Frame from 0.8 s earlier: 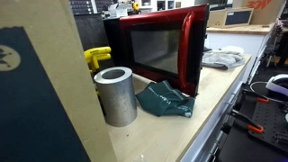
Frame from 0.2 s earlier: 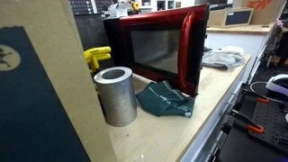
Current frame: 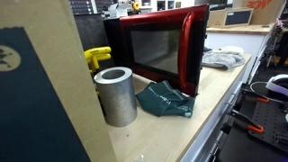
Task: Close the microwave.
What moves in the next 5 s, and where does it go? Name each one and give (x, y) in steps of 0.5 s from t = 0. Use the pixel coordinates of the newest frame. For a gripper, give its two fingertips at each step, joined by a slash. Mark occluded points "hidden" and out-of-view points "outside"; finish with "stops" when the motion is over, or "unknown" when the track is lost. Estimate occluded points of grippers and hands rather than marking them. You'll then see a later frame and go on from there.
red microwave door: (162, 49) (162, 49) (162, 49) (162, 49) (162, 49) (162, 49) (162, 49) (164, 47) (166, 46) (169, 44) (167, 42)
gripper: outside outside outside outside outside (143, 11)/(135, 14) (146, 29)/(142, 34) (161, 27)/(161, 29) (173, 29)/(173, 29) (183, 30)/(183, 30) (178, 28)/(178, 28)

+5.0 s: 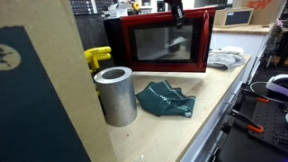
red microwave door: (167, 42) (162, 40) (157, 40) (152, 40) stops
gripper: (178, 28)/(178, 28) (172, 27)/(172, 27) (171, 26)/(171, 27) (165, 27)/(165, 27) (161, 26)/(161, 26) (161, 27)/(161, 27) (163, 41)/(163, 42) (168, 34)/(170, 39) (179, 2)/(178, 7) (189, 2)/(180, 6) (195, 0)/(180, 3)

